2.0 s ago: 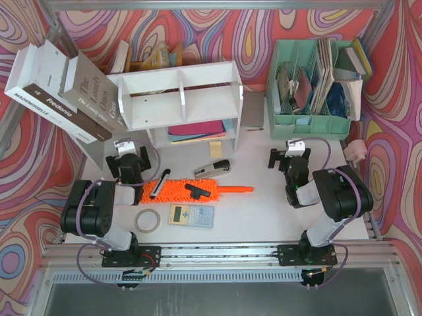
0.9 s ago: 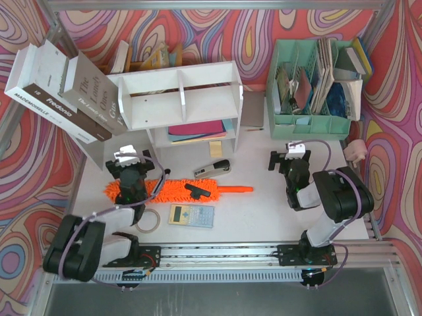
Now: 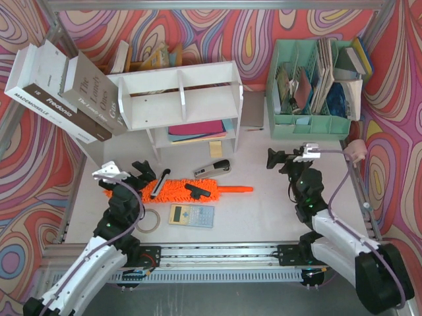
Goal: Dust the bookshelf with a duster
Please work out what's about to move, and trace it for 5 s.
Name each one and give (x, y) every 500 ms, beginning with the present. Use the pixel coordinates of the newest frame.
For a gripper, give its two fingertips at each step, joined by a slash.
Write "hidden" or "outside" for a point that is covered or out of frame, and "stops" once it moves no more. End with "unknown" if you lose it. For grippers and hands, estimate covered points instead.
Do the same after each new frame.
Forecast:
robot's left gripper: (125, 171)/(146, 161) (130, 182)/(149, 170) (141, 190)/(160, 180) (148, 195)/(162, 190) (150, 195)/(163, 191) (154, 194)/(161, 192) (158, 190)/(164, 189) (166, 180)/(172, 179) (173, 172)/(179, 170) (174, 169)/(180, 168) (174, 171)/(190, 167)
robot's right gripper: (271, 148)/(293, 149) (271, 157)/(290, 163) (266, 163)/(286, 168) (265, 163)/(285, 168) (265, 163)/(284, 168) (265, 163)/(284, 168) (265, 163)/(284, 168) (265, 162)/(284, 167) (265, 162)/(284, 167) (265, 163)/(284, 167) (260, 164)/(279, 167)

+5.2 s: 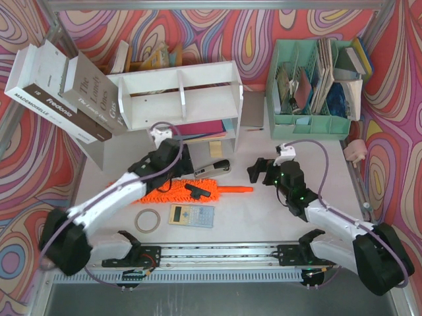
robot's left gripper: (172, 169)/(191, 165) (147, 192)/(168, 184) (141, 188)/(162, 180) (150, 183)/(171, 178) (152, 181)/(172, 178) (151, 181)/(172, 177) (147, 177)/(167, 167) (153, 183)/(173, 172) (162, 165)/(181, 156) (165, 165)/(183, 155) (164, 173)/(182, 162)
robot's right gripper: (249, 168)/(268, 167) (214, 181)/(231, 166) (192, 193)/(204, 175) (190, 197)/(197, 183) (192, 198)/(198, 186) (192, 197)/(196, 188) (188, 195)/(193, 186) (198, 194)/(204, 187) (210, 180)/(218, 175) (229, 170)/(238, 167) (235, 167)/(245, 166)

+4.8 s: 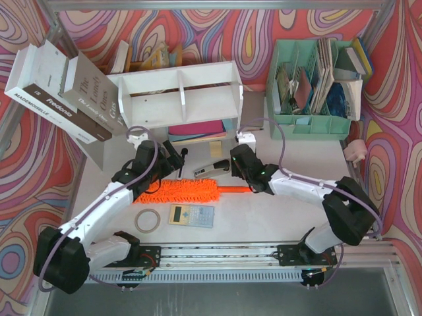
orange duster: (175, 190) (175, 190) (175, 190) (175, 190) (175, 190) (175, 188) (175, 180) (171, 178) (165, 182) stops
robot's left gripper: (165, 170)/(183, 159) (163, 175)/(181, 163) (157, 184)/(175, 171) (156, 185)/(173, 171) (154, 189)/(171, 174) (151, 196)/(166, 179) (145, 194)/(158, 175) (142, 197)/(153, 177) (151, 190)/(160, 172) (158, 183)/(162, 174) (157, 179)/(158, 175)
robot's right gripper: (235, 165)/(244, 164) (233, 165)/(245, 164) (226, 173)/(242, 165) (218, 187)/(228, 175) (214, 196)/(223, 184) (214, 195)/(218, 187) (211, 196)/(214, 191) (206, 196)/(208, 191) (198, 197)/(201, 192) (197, 200)/(200, 195) (197, 202)/(199, 196)

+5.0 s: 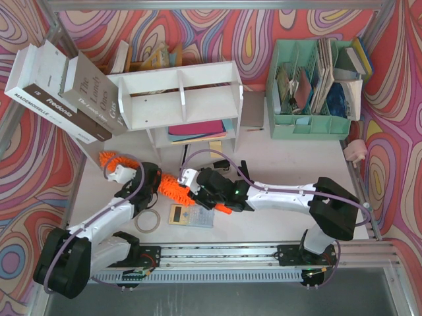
orange duster: (162, 182) (160, 180) (160, 180) (161, 181) (160, 182) (159, 182) (158, 180) (155, 188) (148, 179) (137, 164) (125, 150)
robot's left gripper: (156, 178)/(158, 175) (155, 176)/(156, 172) (155, 174)/(156, 171) (158, 177)/(159, 173) (157, 176)/(158, 173) (156, 182)/(158, 174) (133, 186)/(141, 164) (100, 188)/(115, 168) (73, 182)/(97, 168) (86, 176)/(113, 170) (106, 169)/(132, 169)
robot's right gripper: (197, 202)/(199, 196) (199, 204)/(204, 194) (201, 209)/(206, 198) (201, 210)/(207, 199) (204, 205)/(206, 200) (206, 206)/(208, 201) (207, 207)/(209, 201) (213, 217)/(215, 211) (204, 197)/(207, 191) (200, 181)/(203, 175) (193, 174)/(196, 167)

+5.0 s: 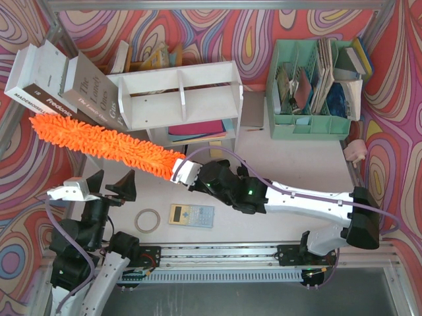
orange duster: (125, 149) (124, 149) (123, 149) (122, 149) (123, 151) (124, 153) (125, 154) (128, 156) (127, 150) (128, 155) (117, 144)
robot's right gripper: (193, 174)/(196, 167) (189, 172)/(192, 166) (189, 173)/(192, 167) (190, 177)/(193, 170) (186, 169)/(189, 163) (197, 184)/(199, 178) (192, 179)/(195, 173) (194, 183)/(197, 176) (194, 181)/(198, 175) (196, 184)/(199, 178) (190, 178)/(194, 171)

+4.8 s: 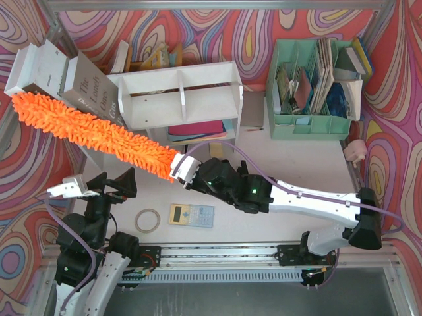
orange duster: (113, 140) (124, 152) (118, 146) (118, 142) (123, 143) (136, 154) (147, 161) (153, 155) (162, 156) (162, 153) (159, 148)
robot's right gripper: (187, 174)/(191, 167) (198, 189)/(201, 183) (188, 177)/(191, 170) (196, 192)/(199, 185) (195, 188)/(198, 182) (200, 187)/(203, 181) (211, 195)/(214, 188) (210, 182)/(214, 176) (221, 197)/(225, 192) (209, 185)/(213, 179) (218, 197)/(222, 192)

